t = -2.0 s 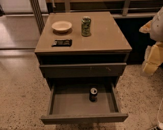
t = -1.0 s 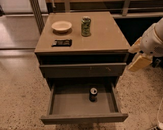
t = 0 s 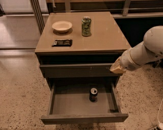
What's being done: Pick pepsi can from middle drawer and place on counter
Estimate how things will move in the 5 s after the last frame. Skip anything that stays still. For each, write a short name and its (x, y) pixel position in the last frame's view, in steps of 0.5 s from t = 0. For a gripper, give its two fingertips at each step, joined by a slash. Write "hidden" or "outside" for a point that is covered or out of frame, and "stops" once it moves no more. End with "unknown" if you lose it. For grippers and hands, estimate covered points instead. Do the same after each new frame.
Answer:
robot gripper: (110, 70)/(111, 67) (110, 72)/(111, 69) (110, 79)/(111, 77) (107, 88)/(107, 86) (105, 93)/(106, 91) (105, 96)/(106, 93) (105, 99)/(105, 96) (103, 99)/(104, 95) (99, 102)/(102, 92) (97, 106)/(102, 86) (93, 105)/(98, 85)

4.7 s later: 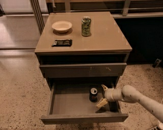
blue pepsi can: (93, 95) (93, 95) (93, 95) (93, 95) (93, 95) (94, 88) (96, 81) (97, 75) (98, 70) (100, 65) (102, 56)
robot gripper: (96, 106)/(102, 85) (92, 105)/(97, 84) (90, 102)/(94, 86) (89, 99)/(92, 89) (89, 99)/(92, 89) (90, 92)/(93, 82) (91, 85)/(95, 74) (92, 79)/(96, 68) (93, 74)/(97, 62) (94, 69)/(99, 57) (96, 59)/(102, 47)

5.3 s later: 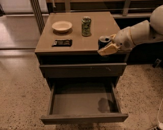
blue pepsi can: (105, 48) (106, 44) (108, 39) (110, 36) (110, 35) (110, 35) (111, 35) (111, 37) stops
robot gripper: (98, 52)/(105, 39) (99, 47)/(106, 34) (101, 42)/(108, 30) (103, 38)/(110, 27) (103, 37)/(111, 27) (103, 36)/(111, 28) (104, 36)/(111, 28) (105, 37)/(112, 30) (105, 38)/(112, 31) stops

